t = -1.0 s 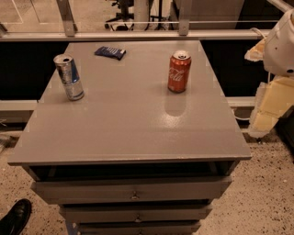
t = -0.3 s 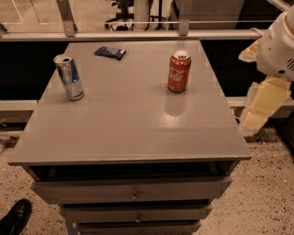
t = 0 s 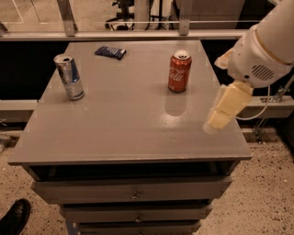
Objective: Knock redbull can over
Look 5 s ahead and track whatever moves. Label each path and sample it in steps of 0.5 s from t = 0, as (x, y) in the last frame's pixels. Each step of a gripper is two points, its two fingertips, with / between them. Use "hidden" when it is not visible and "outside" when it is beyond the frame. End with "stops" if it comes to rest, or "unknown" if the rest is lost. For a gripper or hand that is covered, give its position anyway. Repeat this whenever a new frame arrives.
silver and blue Red Bull can: (69, 77) (69, 77) (69, 77) (69, 77) (69, 77) (69, 77) (69, 77) (69, 77) (69, 77) (76, 72) (88, 61)
robot gripper with yellow fingers: (209, 130)/(216, 63) (165, 124)/(184, 67) (122, 117)/(151, 64) (111, 117)/(141, 64) (82, 114)/(113, 64) (58, 102)/(92, 56) (49, 93)/(84, 52) (48, 88)/(80, 53) (52, 79)/(72, 59) (60, 71)/(78, 54) (73, 59)/(90, 45)

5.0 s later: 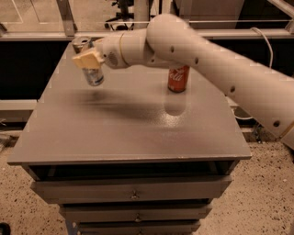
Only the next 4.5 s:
silver and blue Red Bull can: (88, 61) (106, 67) (120, 81) (125, 90) (124, 94) (124, 97) stops
robot gripper with yellow fingers: (73, 59)/(90, 45) (92, 67)/(106, 50) (107, 85)/(118, 65) (113, 99)/(120, 77) (113, 105)/(119, 82) (114, 114)/(118, 79) (116, 118)/(120, 73) (121, 115)/(127, 70) (133, 106)/(145, 61) (145, 104)/(160, 60)

